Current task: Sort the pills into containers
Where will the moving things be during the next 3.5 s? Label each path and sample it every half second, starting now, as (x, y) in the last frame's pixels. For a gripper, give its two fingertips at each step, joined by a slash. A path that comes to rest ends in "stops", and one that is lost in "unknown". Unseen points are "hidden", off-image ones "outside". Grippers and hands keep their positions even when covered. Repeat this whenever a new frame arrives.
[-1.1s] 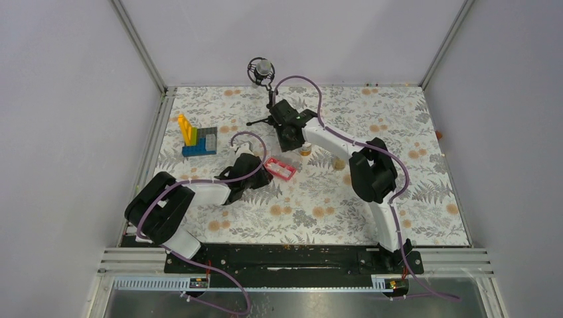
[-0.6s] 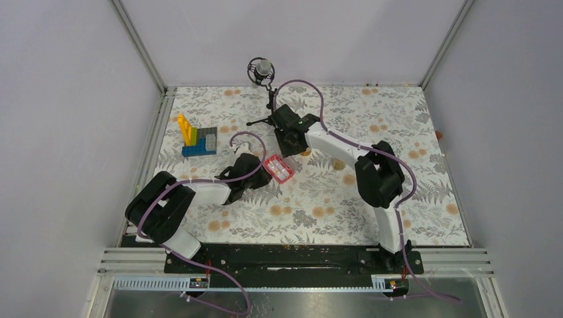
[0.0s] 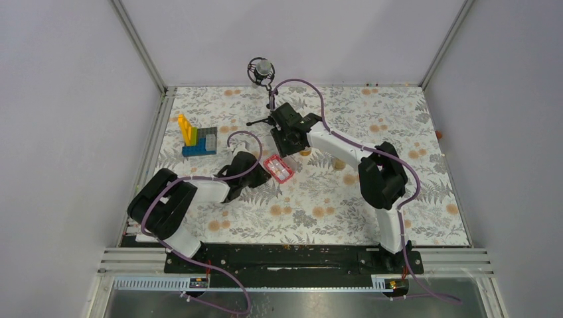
robot's left gripper: (269, 176)/(270, 175) (272, 175)/(273, 174) (271, 175)/(272, 174) (266, 173)/(268, 172) (265, 173)/(267, 171) (239, 154)/(259, 146) (223, 151)/(247, 143) (196, 166)/(221, 157)
robot's right gripper: (282, 156)/(291, 152) (279, 164)/(287, 160) (274, 173)/(287, 167) (279, 167)/(290, 162) (281, 169)/(292, 163) (308, 134)/(324, 131) (375, 144)/(401, 149) (422, 156)/(452, 172)

